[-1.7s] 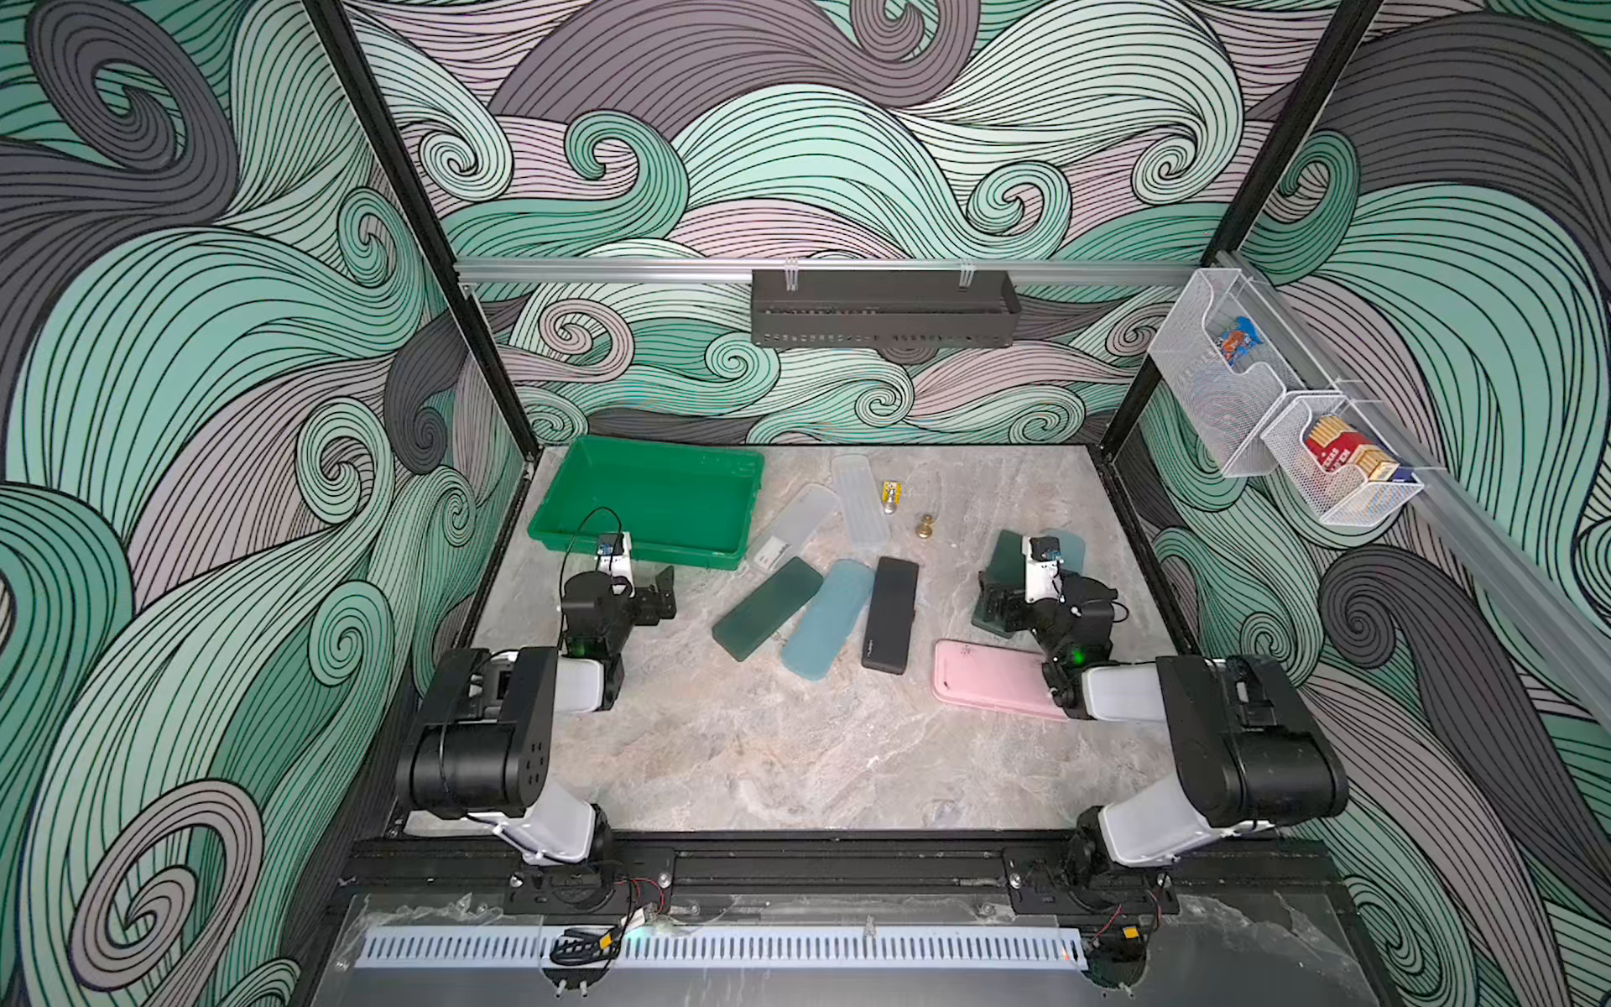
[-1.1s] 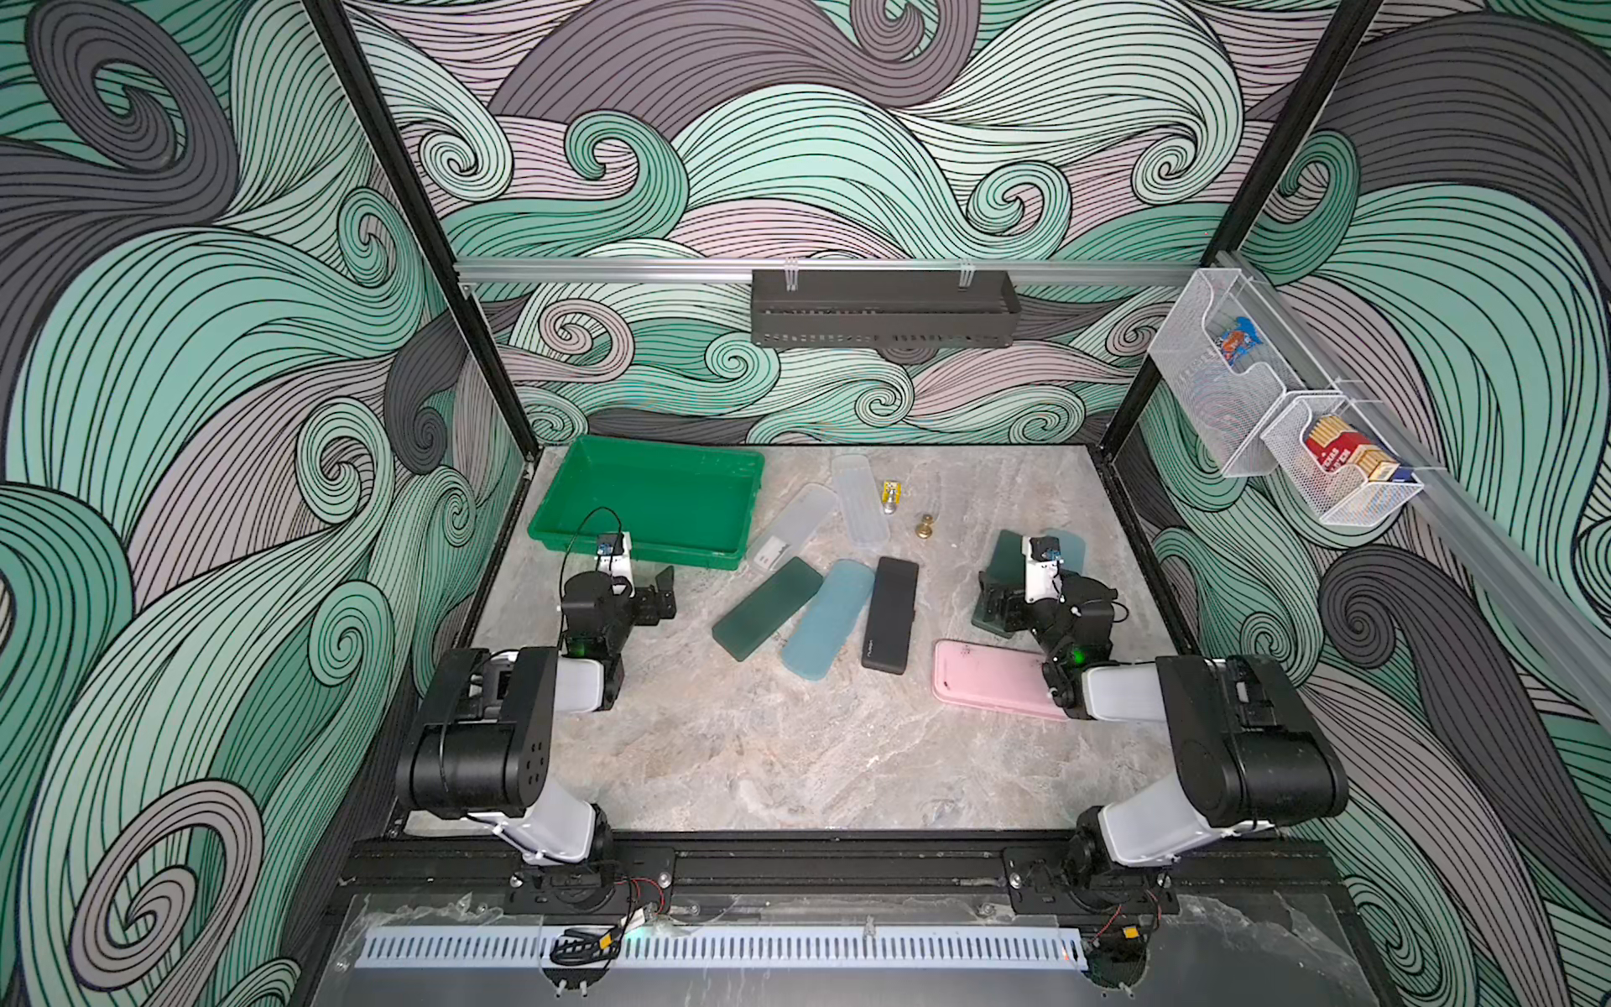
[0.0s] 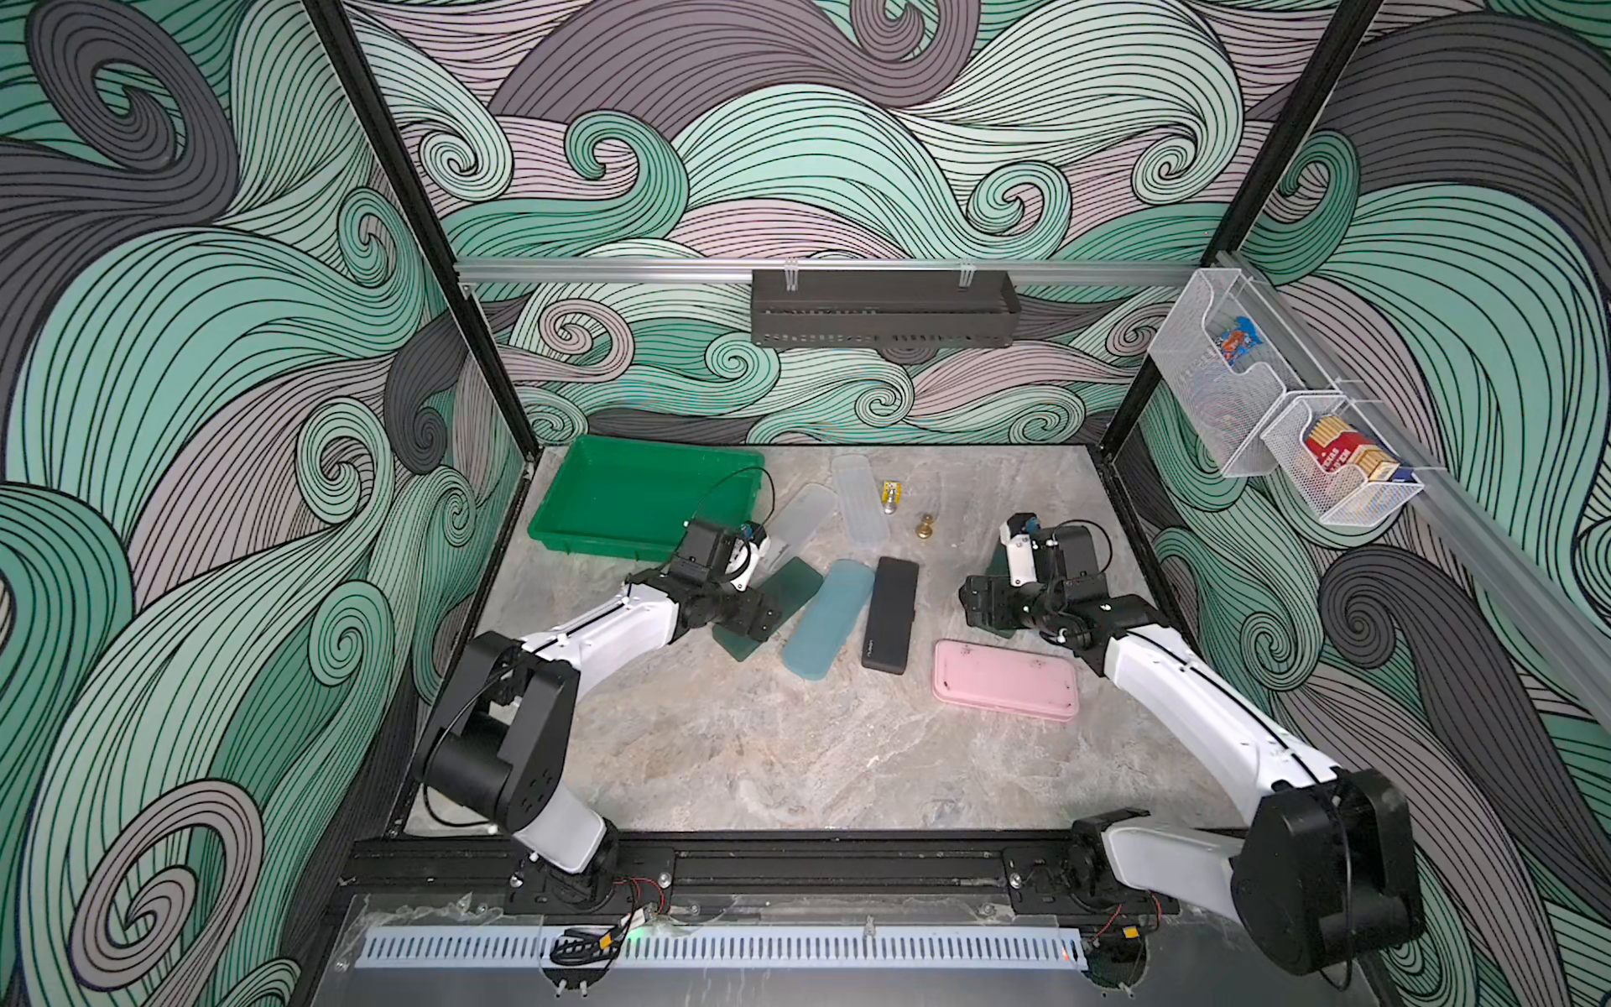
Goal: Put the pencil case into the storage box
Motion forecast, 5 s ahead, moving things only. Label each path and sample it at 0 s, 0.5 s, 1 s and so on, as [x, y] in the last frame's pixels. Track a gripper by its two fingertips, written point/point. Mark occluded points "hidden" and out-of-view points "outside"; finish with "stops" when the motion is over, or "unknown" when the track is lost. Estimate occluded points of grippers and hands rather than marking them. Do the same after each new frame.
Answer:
dark green pencil case: [768, 609] [768, 609] [768, 609] [769, 608] [750, 562] [716, 488] [717, 500] [723, 511] stops
robot's left gripper: [731, 589]/[779, 612] [741, 587]/[783, 618] [743, 604]/[775, 632] [747, 608]/[775, 632] [758, 590]/[789, 613] [698, 476]/[737, 486] [696, 516]/[732, 522] [698, 526]/[747, 531] [697, 488]/[753, 500] [799, 599]/[843, 631] [810, 616]/[852, 651]

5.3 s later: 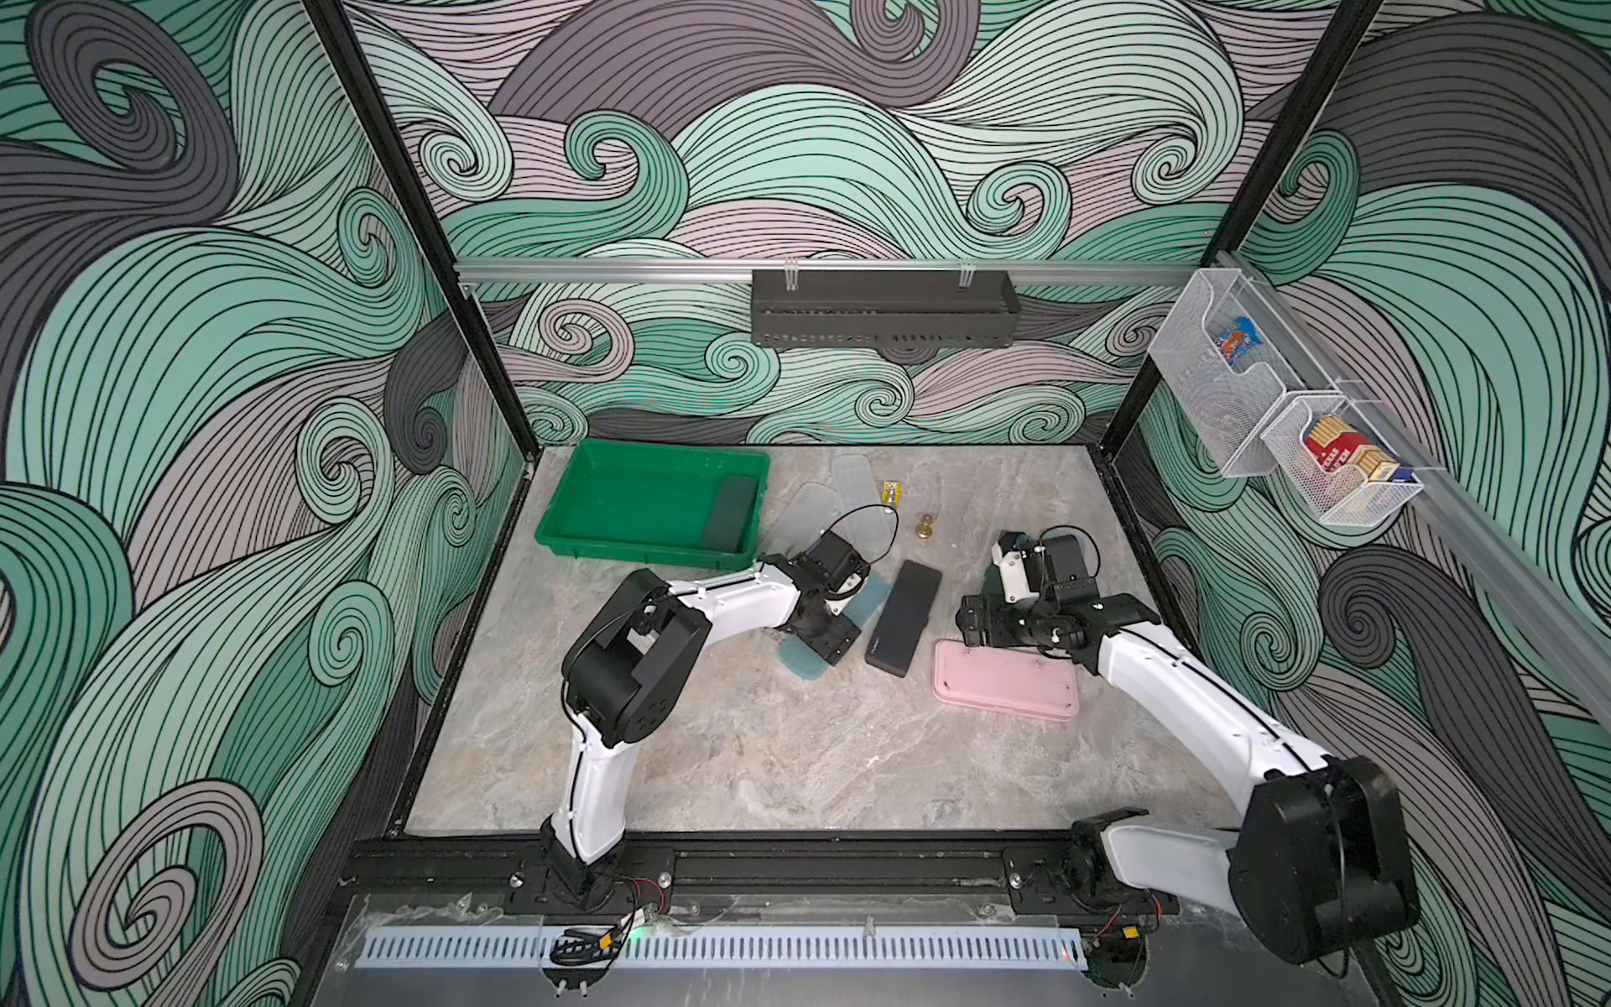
light blue pencil case: [833, 622] [823, 617] [771, 563] [718, 510] [695, 491] [690, 493] stops
robot's left gripper: [813, 621]/[846, 648] [800, 610]/[834, 638] [714, 499]/[756, 513] [676, 494]/[714, 508] [665, 492]/[708, 507] [662, 497]/[708, 510] [664, 431]/[713, 438] [669, 442]/[715, 447] [656, 479]/[704, 480] [773, 433]/[820, 453] [799, 507]/[839, 530]

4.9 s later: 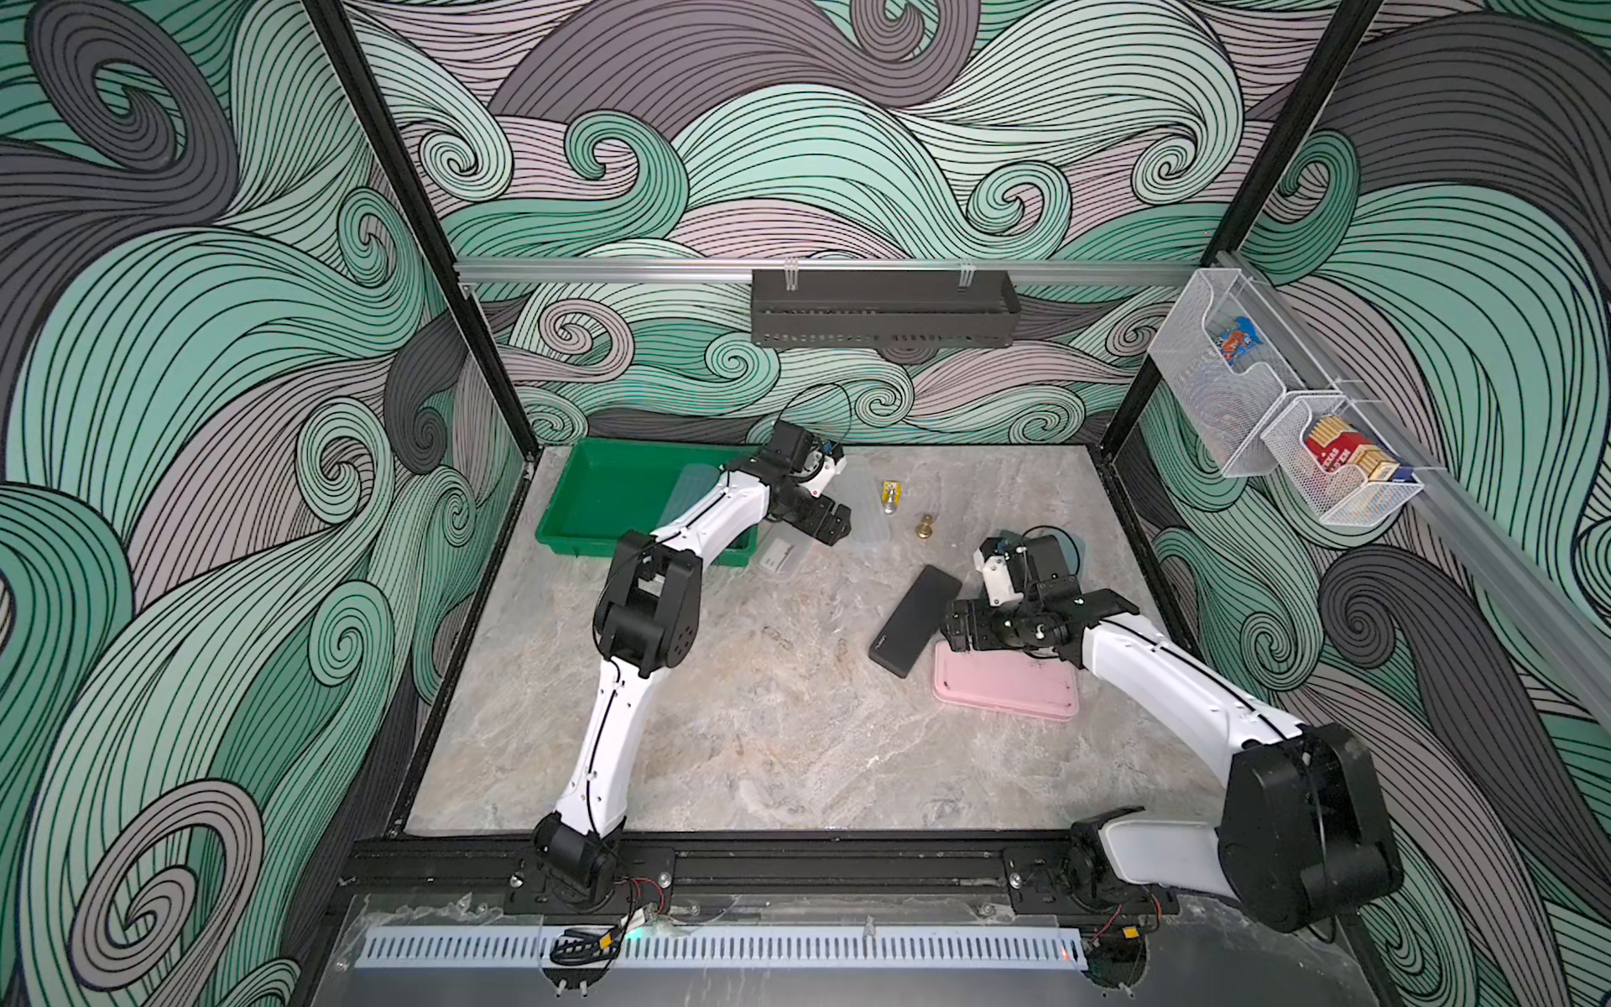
clear pencil case: [798, 526] [798, 526] [798, 526] [798, 526] [805, 530] [809, 534] [804, 537] [785, 510] [665, 463] [649, 486] [642, 488]
robot's left gripper: [807, 508]/[847, 530] [783, 516]/[822, 541] [779, 509]/[818, 534] [775, 527]/[813, 550] [785, 542]/[820, 561] [787, 540]/[826, 565] [789, 542]/[819, 561] [769, 514]/[803, 534] [646, 460]/[683, 475] [626, 481]/[661, 495] [617, 482]/[652, 497]

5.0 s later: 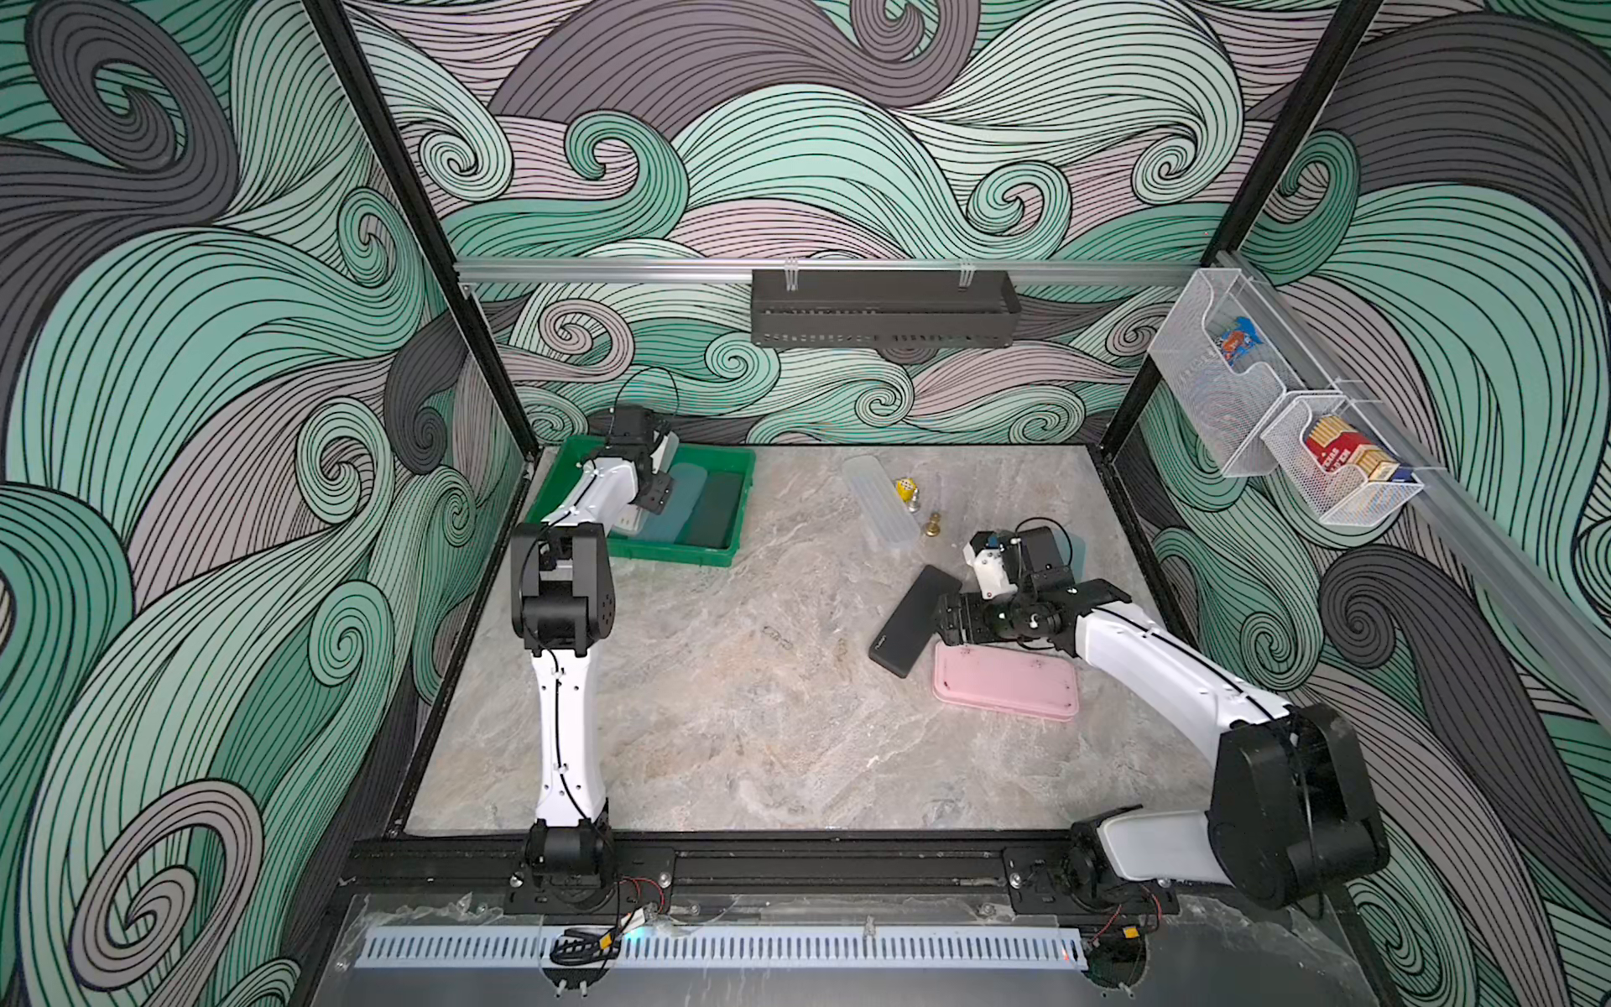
green storage box: [639, 498] [637, 501] [637, 501] [637, 501] [643, 503] [680, 525] [712, 541] stops
dark green pencil case: [712, 509] [712, 509] [712, 509] [712, 509] [716, 511] [754, 538] [788, 551] stops
light blue pencil case: [675, 503] [675, 503] [675, 503] [675, 503] [677, 506] [711, 530] [741, 546] stops
clear pencil case: [642, 488] [638, 495] [633, 500] [632, 501] [634, 503] [665, 524] [692, 541] stops
robot's left gripper: [617, 482]/[652, 497] [613, 498]/[648, 516] [604, 502]/[650, 518] [618, 492]/[669, 498] [690, 514]/[736, 525] [726, 565]/[773, 573] [765, 578]/[813, 582] [780, 548]/[834, 565] [892, 586]/[936, 621] [902, 598]/[941, 635] [898, 601]/[935, 643]
robot's right gripper: [932, 623]/[988, 619] [930, 623]/[986, 619] [930, 623]/[986, 619] [921, 625]/[976, 620] [914, 622]/[969, 615] [923, 627]/[979, 621] [947, 631]/[1006, 630] [971, 619]/[1032, 627] [989, 619]/[1050, 634] stops

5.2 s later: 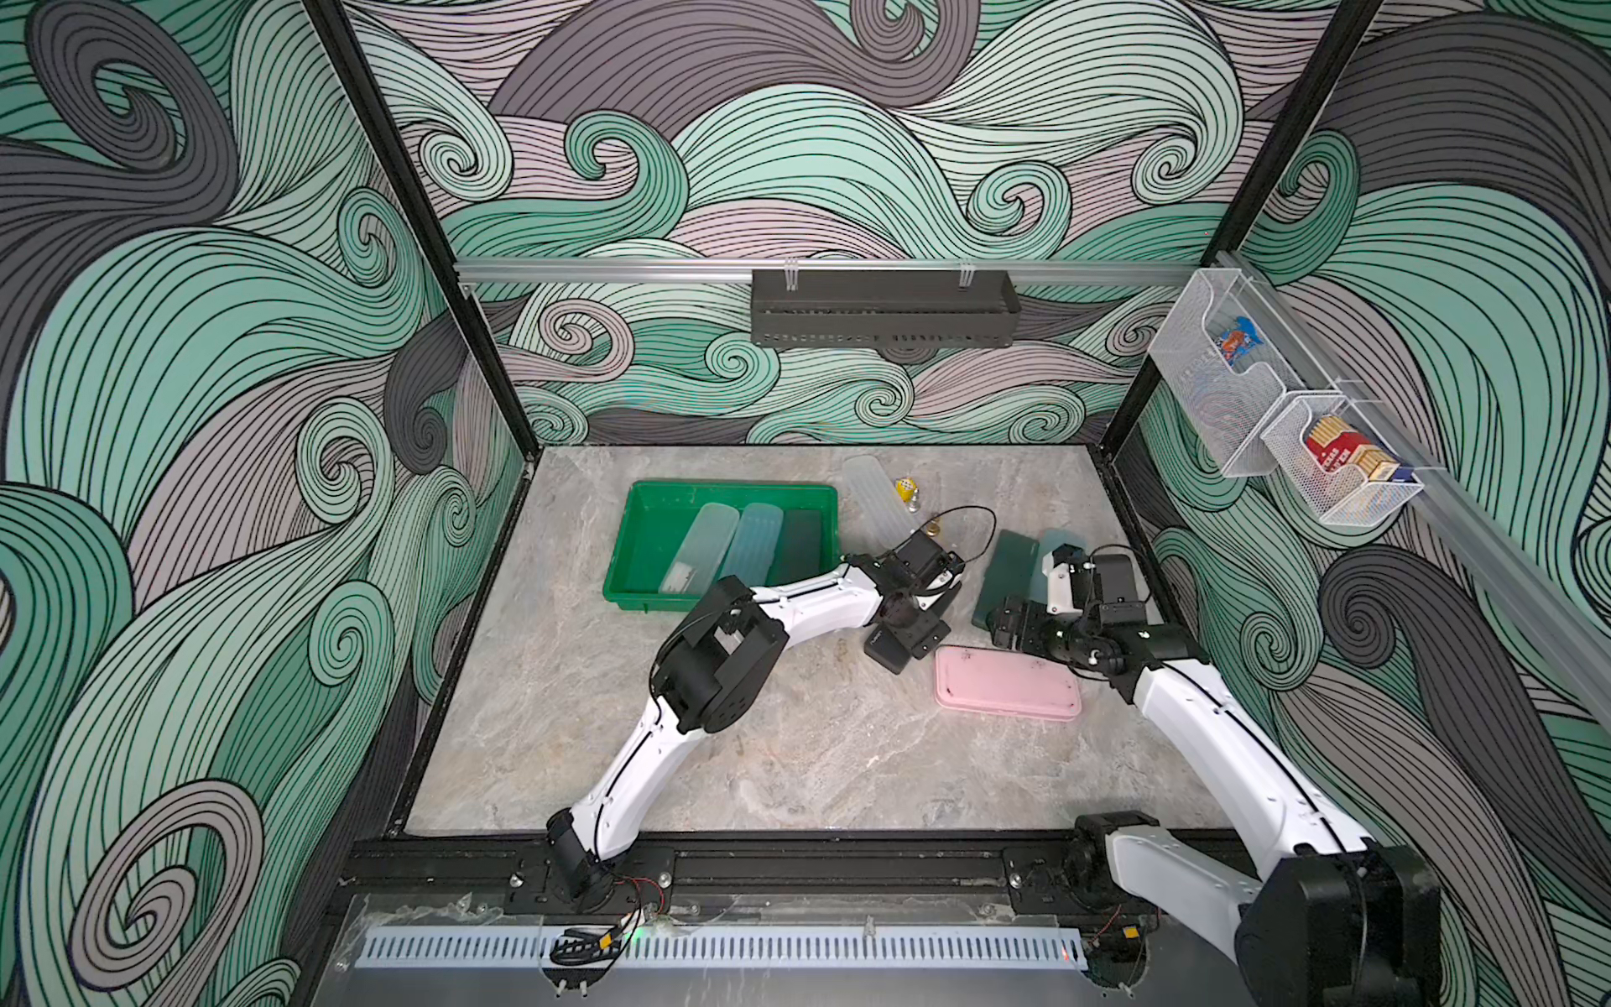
black pencil case: [914, 622] [911, 622] [894, 580] [740, 535] [681, 533] [661, 544] stops
robot's left gripper: [900, 601]/[933, 639] [899, 606]/[927, 638] [888, 569]/[919, 603] [707, 513]/[745, 532] [651, 525]/[689, 539] [642, 531]/[687, 550] [646, 531]/[689, 547] [661, 529]/[689, 535] [649, 547]/[671, 550] [654, 548]/[673, 551] [671, 557]/[692, 560]

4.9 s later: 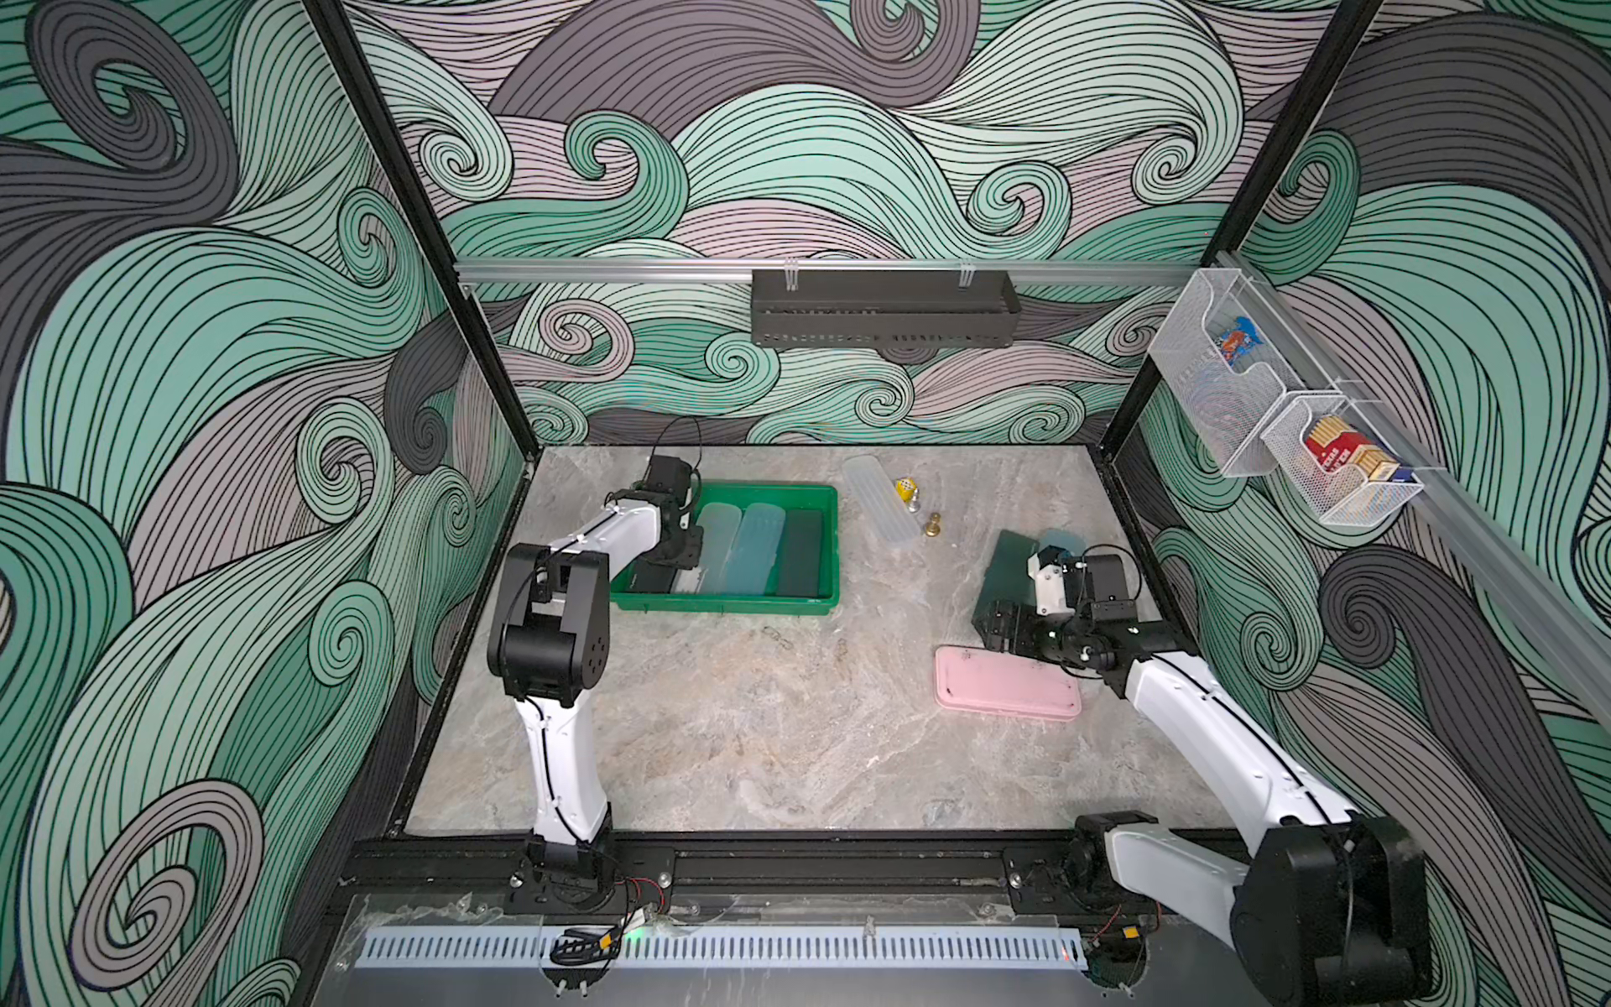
robot's left gripper: [668, 556]/[688, 559] [662, 562]/[697, 566] [736, 535]/[788, 549] [770, 561]/[822, 581] [768, 568]/[821, 590] [750, 577]/[804, 597] [739, 575]/[794, 594] [737, 580]/[792, 600] stops
robot's right gripper: [976, 624]/[1034, 636] [977, 621]/[1035, 634] [1002, 620]/[1064, 638] [987, 575]/[1046, 589] [973, 598]/[1031, 609] [971, 589]/[1029, 596] [983, 593]/[1042, 600] [973, 591]/[1031, 598] [967, 598]/[1024, 604] [977, 597]/[1015, 598] [983, 601]/[1020, 603]

